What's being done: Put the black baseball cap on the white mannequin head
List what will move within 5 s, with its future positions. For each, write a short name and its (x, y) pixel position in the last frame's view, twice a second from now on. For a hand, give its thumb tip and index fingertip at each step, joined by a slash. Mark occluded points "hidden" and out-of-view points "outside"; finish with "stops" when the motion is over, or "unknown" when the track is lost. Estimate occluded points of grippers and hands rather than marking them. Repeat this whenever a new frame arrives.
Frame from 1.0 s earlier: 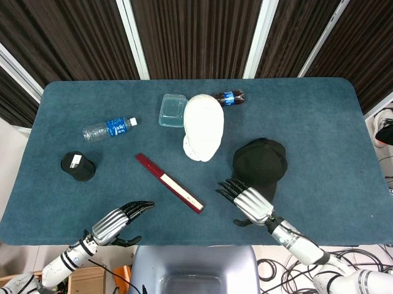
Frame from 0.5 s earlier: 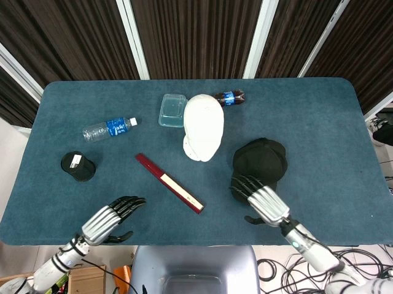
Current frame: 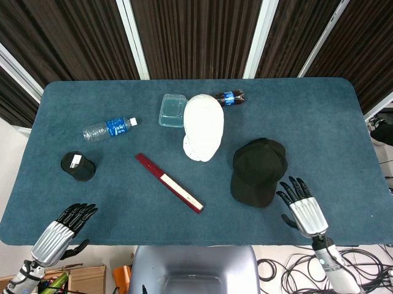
black baseball cap: (259, 171) (259, 171) (259, 171) (261, 164) (264, 154) (275, 128) (288, 88) (237, 80) (213, 96) (211, 113) (209, 124)
left robot hand: (88, 241)/(98, 209) (82, 242)/(89, 209) stops
right robot hand: (282, 215)/(277, 192) (265, 212)/(264, 192) (259, 208)/(258, 188) (261, 197)/(262, 182) (271, 182)/(273, 169) (290, 148)/(292, 140) (300, 112)/(306, 96) (239, 111)/(235, 97) (209, 128)/(203, 121) (211, 146)/(204, 141) (213, 155)/(204, 146)

